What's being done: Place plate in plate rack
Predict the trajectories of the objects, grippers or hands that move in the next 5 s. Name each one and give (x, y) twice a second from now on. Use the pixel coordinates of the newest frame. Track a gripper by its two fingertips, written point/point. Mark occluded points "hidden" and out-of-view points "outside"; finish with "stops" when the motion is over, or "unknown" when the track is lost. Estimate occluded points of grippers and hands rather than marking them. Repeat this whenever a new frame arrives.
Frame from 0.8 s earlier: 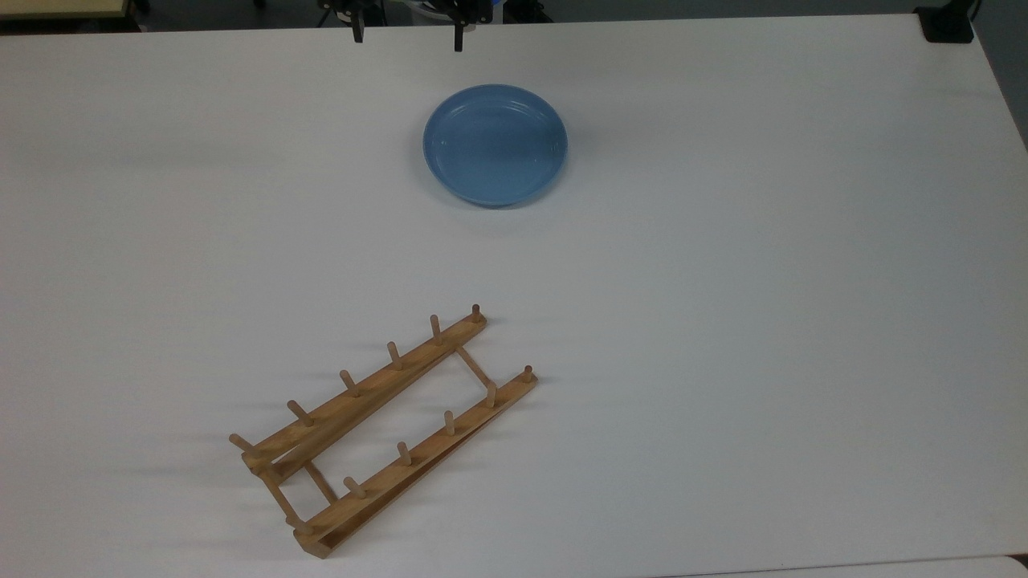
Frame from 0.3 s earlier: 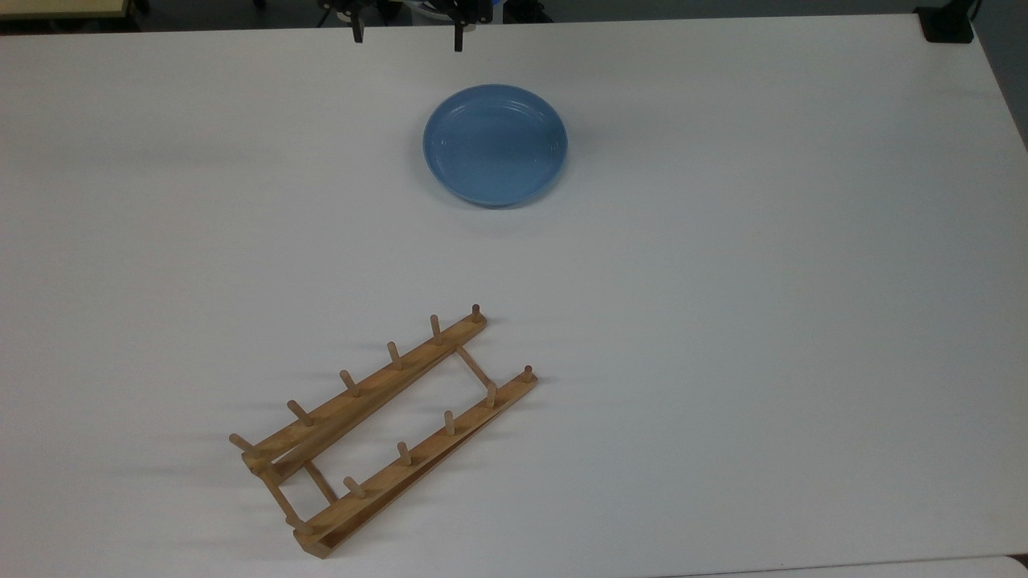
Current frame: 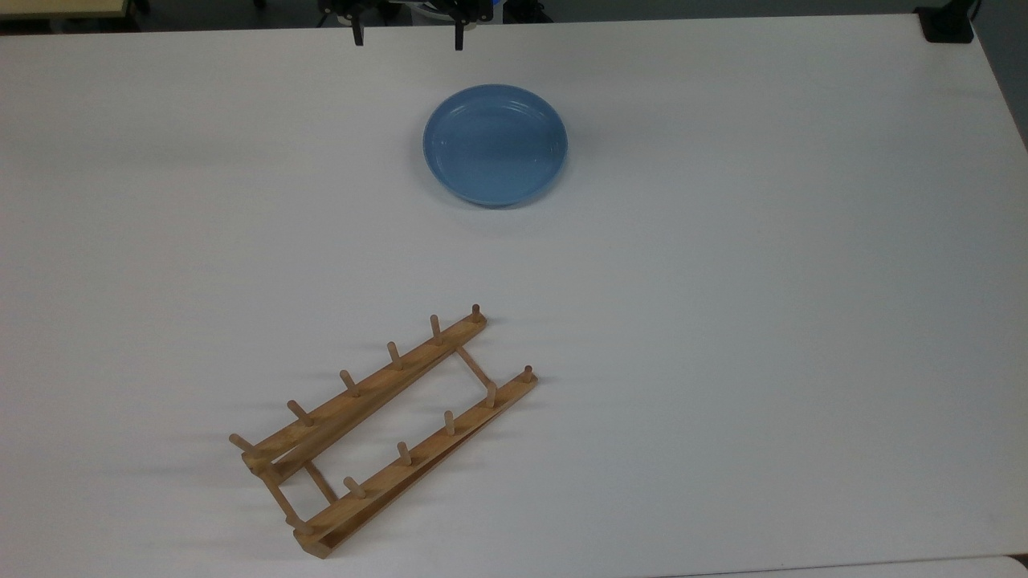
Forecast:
blue plate: (495, 146) (495, 146) (495, 146) (490, 138) (487, 134) (491, 148) (494, 175) (429, 258) (376, 329) (377, 360) (385, 385)
gripper: (364, 37)/(454, 41) (373, 97)/(439, 60) (401, 142)/(450, 106) (419, 155)/(435, 146) (426, 155)/(428, 154) (414, 163)/(417, 162) (400, 163)/(404, 162) (338, 192)/(343, 193) (291, 258)/(295, 260) (290, 277)/(294, 280) (302, 307)/(306, 309)

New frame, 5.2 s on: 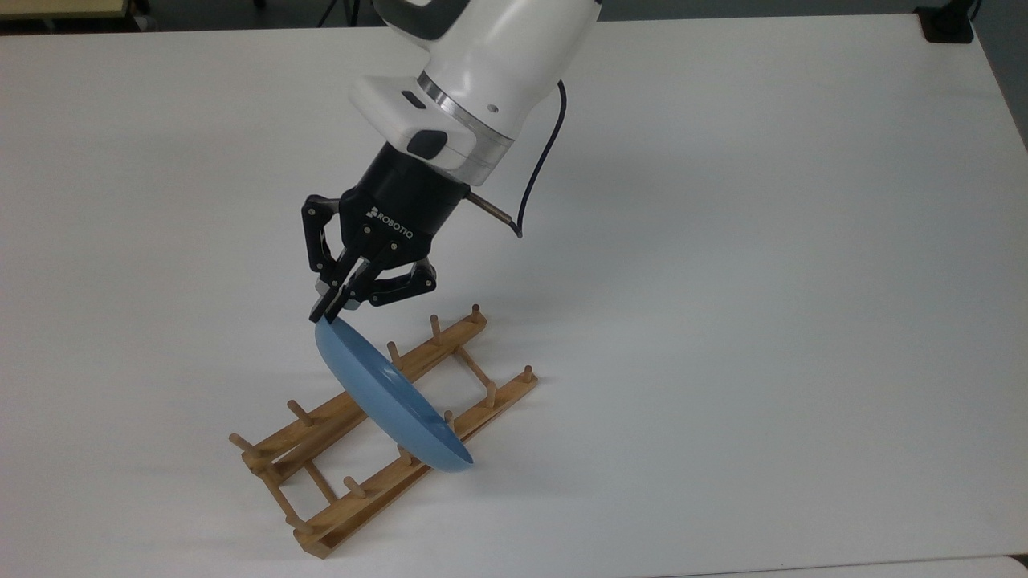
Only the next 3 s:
gripper: (315, 317)/(319, 319) (321, 324)/(328, 327) (310, 309)/(360, 336) (350, 283)/(431, 324) (394, 190)/(481, 221) (377, 85)/(468, 91) unknown

